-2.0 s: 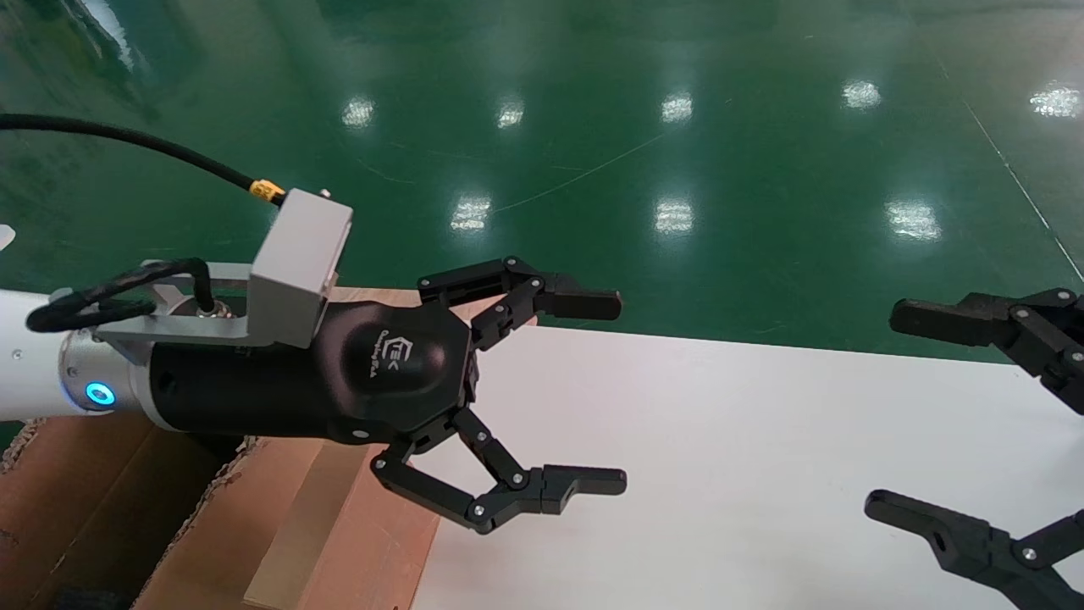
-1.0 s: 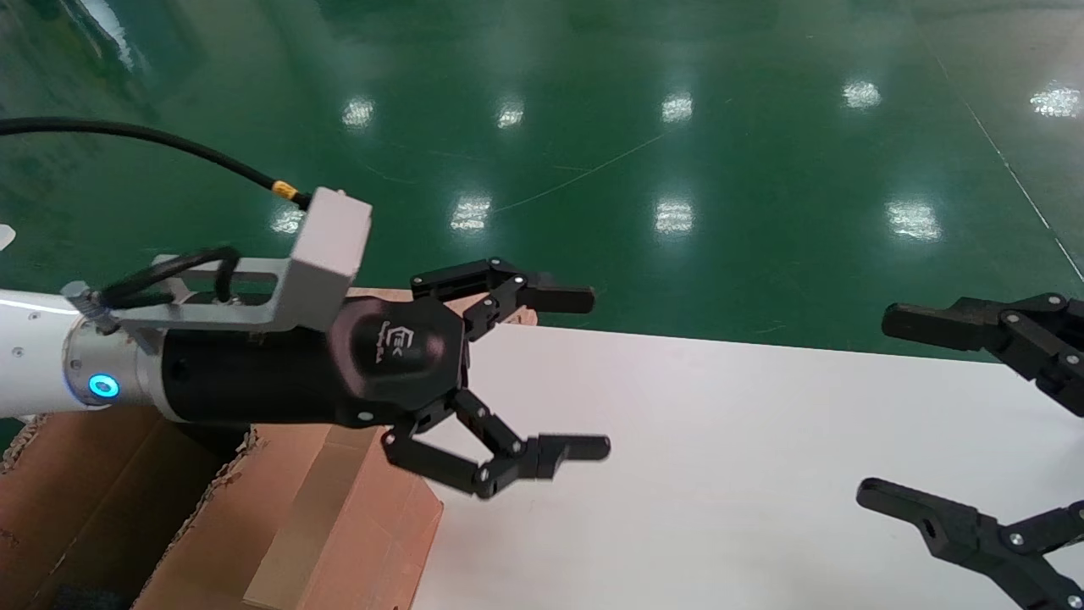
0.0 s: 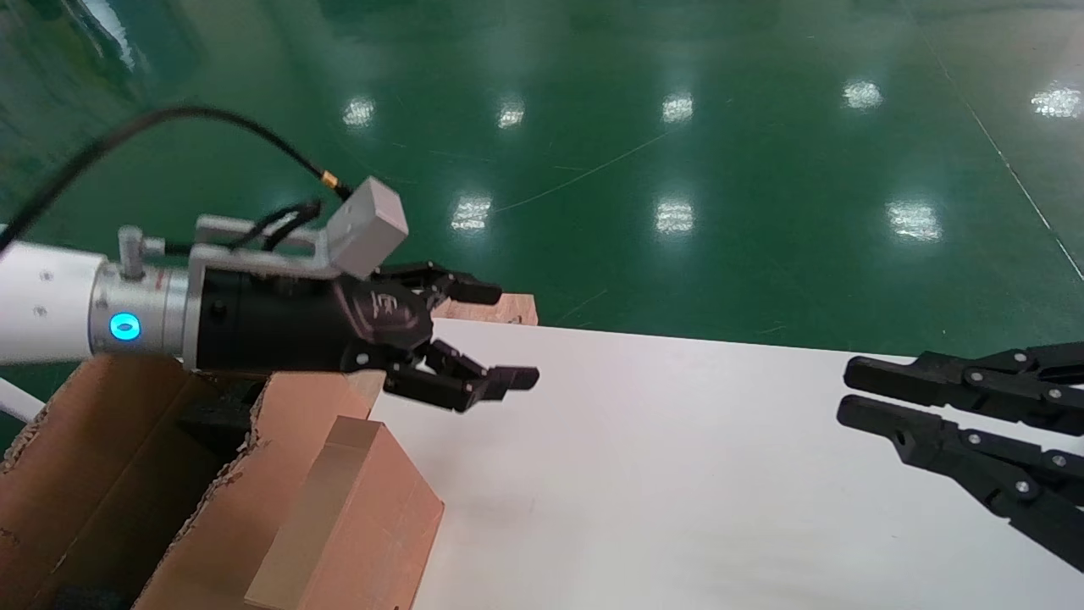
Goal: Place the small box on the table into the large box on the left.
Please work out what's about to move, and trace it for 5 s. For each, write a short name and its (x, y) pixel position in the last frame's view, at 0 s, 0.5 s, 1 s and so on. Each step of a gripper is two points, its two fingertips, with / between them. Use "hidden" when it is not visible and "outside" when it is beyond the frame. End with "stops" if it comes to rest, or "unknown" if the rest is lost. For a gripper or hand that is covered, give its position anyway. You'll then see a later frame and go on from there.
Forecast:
robot's left gripper: (548, 362)/(526, 286) (518, 377)/(498, 306) (494, 373)/(469, 312) (463, 379)/(431, 324) (470, 392)/(434, 338) (472, 380)/(426, 330) (438, 414)/(388, 365) (409, 470)/(361, 418) (410, 505)/(364, 450) (420, 521)/(375, 466) (417, 518)/(374, 464)

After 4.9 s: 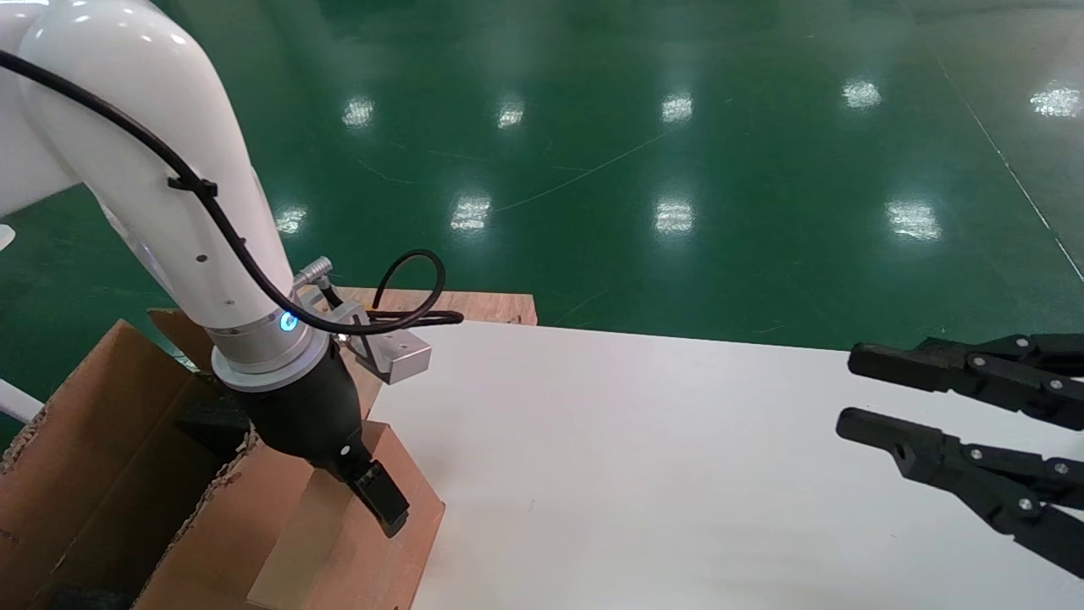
small brown cardboard box: (347, 547) (351, 547) (356, 530) (307, 311) (259, 91) (110, 268) (117, 290) (100, 358) (87, 407) (81, 447) (89, 466)
robot's left gripper: (418, 518)/(374, 464) (414, 514)/(378, 469) (441, 444)/(423, 419) (448, 124)/(430, 106) (224, 75)/(204, 55) (143, 224)/(123, 211) (119, 251)/(99, 240) (116, 326)/(98, 315) (109, 384)/(90, 373) (114, 407)/(96, 397) (134, 412)/(117, 401)
robot's right gripper: (1066, 468)/(1073, 422) (1082, 519)/outside outside outside stops

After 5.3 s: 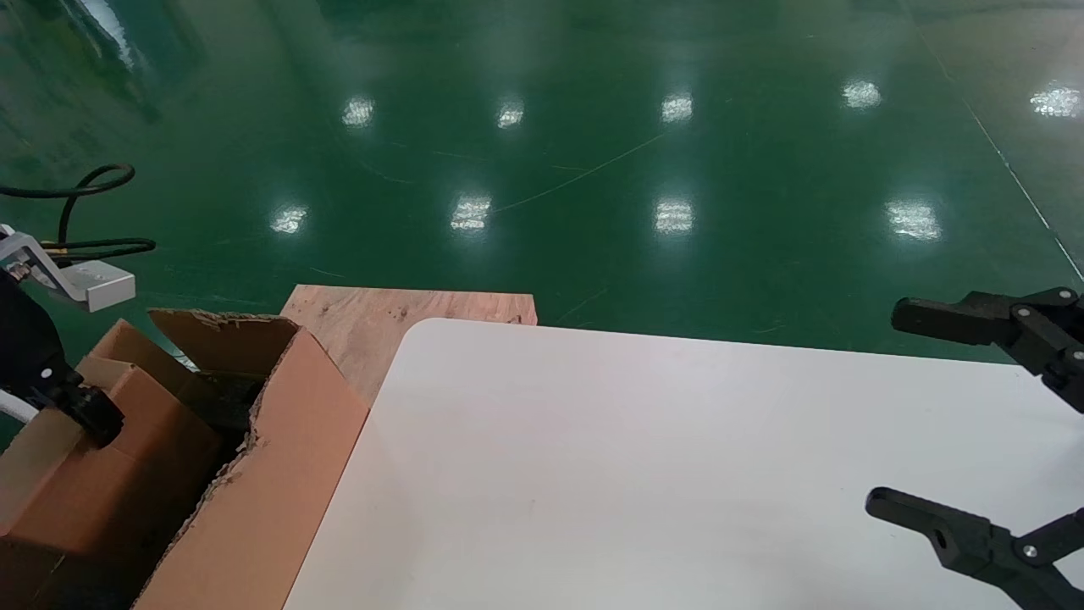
small brown cardboard box: (98, 471) (94, 474) (91, 479) (80, 492) (85, 498) (91, 495) (87, 499) (74, 510) (72, 519) stops
robot's left gripper: (136, 420)/(120, 410) (132, 419)/(115, 410) (131, 427)/(113, 418) (122, 439)/(104, 430) (133, 442)/(116, 433) (147, 437)/(131, 427) (124, 443)/(107, 434) (105, 457)/(87, 448) (104, 471)/(86, 462) (87, 486)/(69, 477) (84, 471)/(66, 464)

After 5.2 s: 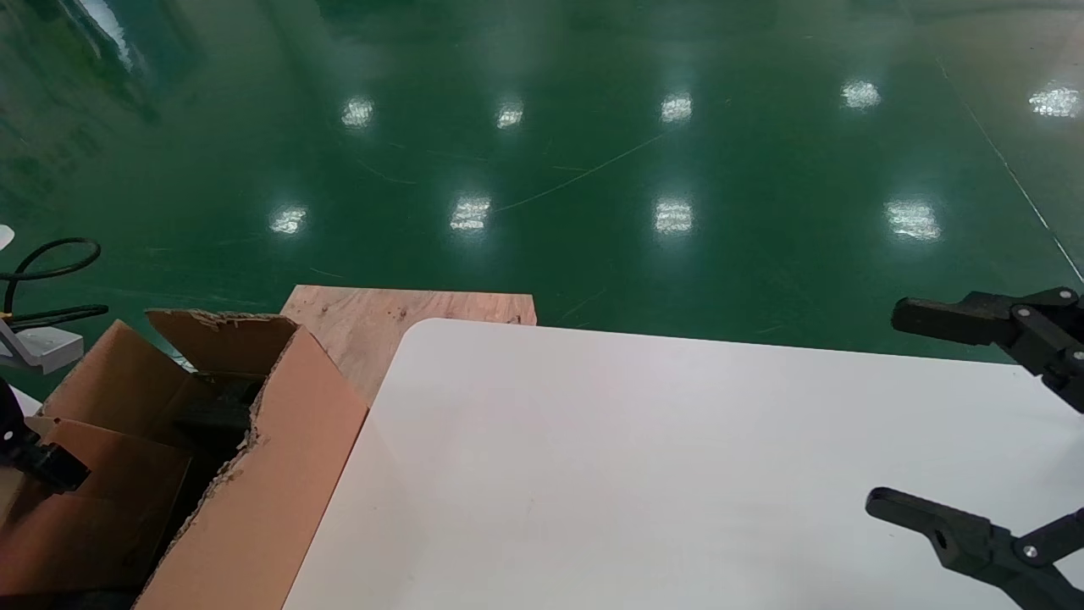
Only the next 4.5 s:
small brown cardboard box: (68, 522) (115, 553) (155, 564) (178, 549) stops
robot's left gripper: (84, 470)/(66, 462) (88, 471)/(60, 459) (129, 452)/(82, 431) (327, 319)/(287, 290) (441, 321)/(410, 282) (560, 407)/(542, 353) (656, 469)/(649, 387) (686, 485)/(687, 365) (641, 473)/(645, 317) (625, 470)/(628, 307)

